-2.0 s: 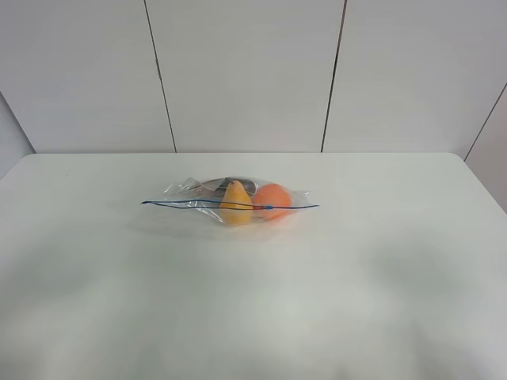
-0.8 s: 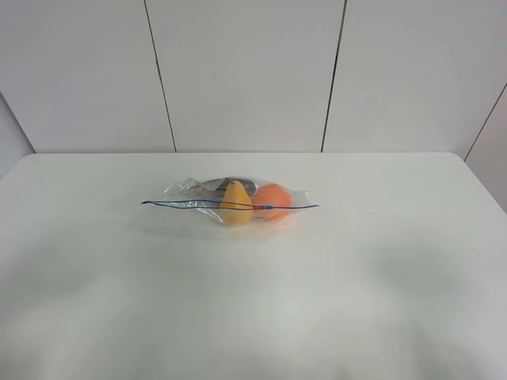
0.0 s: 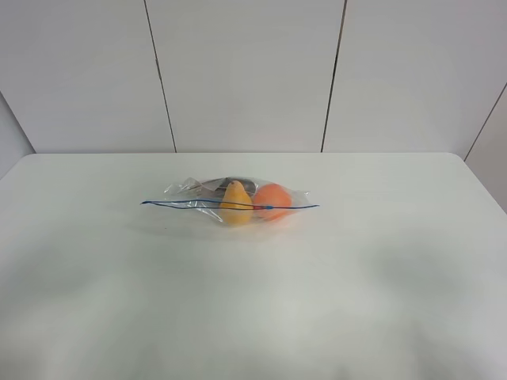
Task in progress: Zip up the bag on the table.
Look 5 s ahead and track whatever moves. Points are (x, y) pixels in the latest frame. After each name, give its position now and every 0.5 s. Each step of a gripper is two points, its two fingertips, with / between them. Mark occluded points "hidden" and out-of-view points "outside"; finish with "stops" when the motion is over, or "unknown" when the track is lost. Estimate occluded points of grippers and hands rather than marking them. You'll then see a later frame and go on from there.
right gripper: outside outside outside (399, 182)/(451, 214) (341, 177)/(375, 214) (317, 188)/(338, 229) (306, 197)/(319, 235) (278, 178)/(294, 215) (279, 187)/(296, 219) (287, 202)/(289, 208) (287, 203)/(288, 207)

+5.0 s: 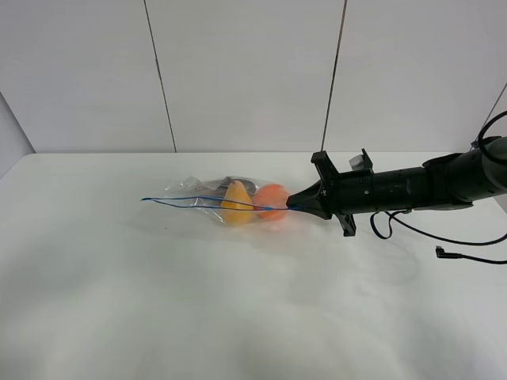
left gripper: outside outside outside (87, 196)/(52, 187) (146, 225)/(105, 194) (186, 233)/(145, 193) (233, 220)/(194, 180) (291, 238)/(258, 192) (300, 244)/(273, 203) (291, 239)/(273, 207) (281, 235)/(272, 211)
right gripper: (287, 203)/(288, 207) (287, 204)/(288, 207) (287, 205)/(288, 208) (287, 206)/(288, 210) (287, 207)/(288, 210) (287, 208)/(288, 211) (287, 210)/(288, 213) (287, 211)/(288, 214) (288, 214)/(288, 217) stops

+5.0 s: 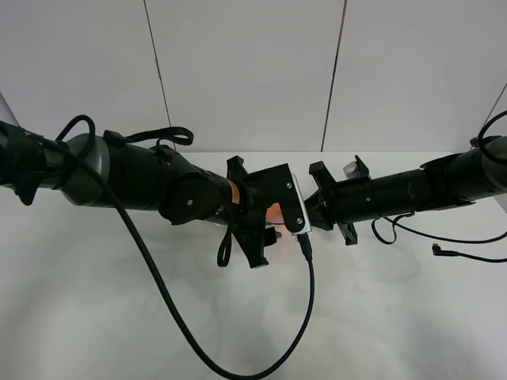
left gripper: (281, 235)/(272, 211) (278, 226)/(275, 219) (274, 223)/(274, 220) (257, 219)/(257, 216) (227, 215)/(227, 211) (188, 204)/(188, 201) (166, 198)/(166, 195) (156, 197)/(155, 192) (162, 205)/(151, 184) (113, 203)/(122, 187) (69, 208)/(26, 217)
right gripper: (288, 216)/(288, 219) (288, 216)/(288, 219) (288, 216)/(288, 219) (288, 217)/(289, 220) (288, 218)/(289, 221) (288, 218)/(289, 221) (287, 219)/(289, 222) (289, 222)/(290, 225) (291, 225)/(292, 228) stops

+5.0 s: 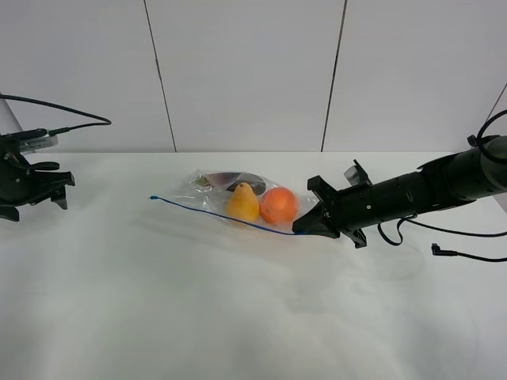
left gripper: (66, 208)/(17, 219) (72, 209)/(24, 217) (88, 170)/(41, 176) (113, 123)/(61, 124) outside outside outside outside outside outside outside
right gripper: (292, 229)/(294, 232) (294, 230)/(295, 233) (296, 233)/(297, 236) (297, 236)/(299, 239) stops

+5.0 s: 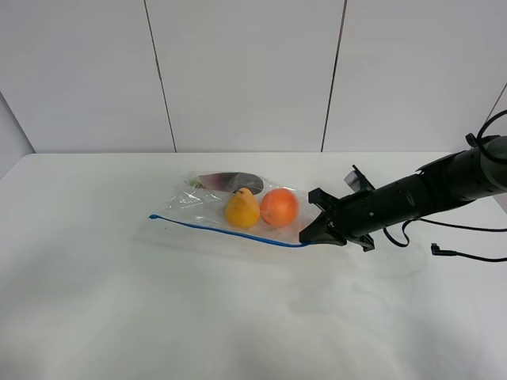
right gripper: (299, 239)/(301, 241) (299, 239)/(301, 241) (295, 237)/(306, 245) (296, 228)/(312, 237) (297, 218)/(318, 230) (346, 210)/(373, 213) (392, 193)/(424, 191) (409, 184)/(442, 182) (417, 177)/(450, 178) (433, 155)/(469, 158) (455, 120)/(494, 127)

